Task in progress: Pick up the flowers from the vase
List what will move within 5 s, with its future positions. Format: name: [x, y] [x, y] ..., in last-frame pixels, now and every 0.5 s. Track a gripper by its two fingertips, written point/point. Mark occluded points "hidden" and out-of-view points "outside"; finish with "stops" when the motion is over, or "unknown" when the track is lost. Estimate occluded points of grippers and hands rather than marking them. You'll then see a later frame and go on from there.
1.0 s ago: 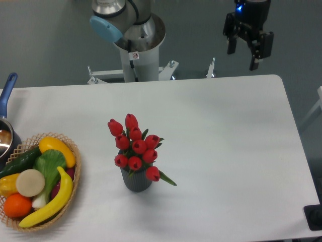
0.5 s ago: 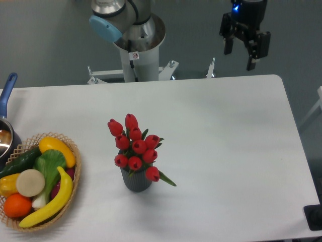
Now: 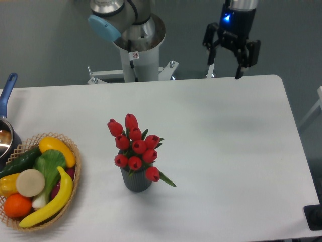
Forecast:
gripper: [236, 76]/[211, 63] [217, 99]/[186, 88] [183, 134]/[155, 118] [175, 138]/[150, 120] [159, 142]/[137, 121] [160, 146]/[137, 125] [164, 151]/[141, 130] [158, 156]/[137, 134] [154, 160]/[133, 137] [148, 163]/[128, 140] [146, 165]/[127, 142]

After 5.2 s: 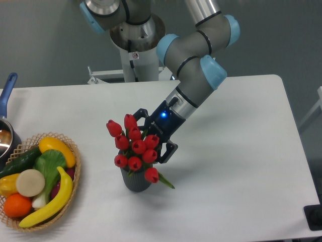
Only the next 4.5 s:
red tulip bouquet: [136, 150] [135, 150] [129, 149] [130, 148] [133, 140] [134, 129] [143, 119] [159, 110] [177, 99] [193, 93]
gripper: [144, 165]/[125, 142] [142, 166]/[123, 142] [135, 164]/[123, 148] [133, 161]/[124, 149] [137, 155]/[127, 144] [131, 145]/[119, 132] [140, 140]/[126, 127] [150, 133]/[135, 119] [167, 122]/[150, 109] [190, 119]/[172, 106]

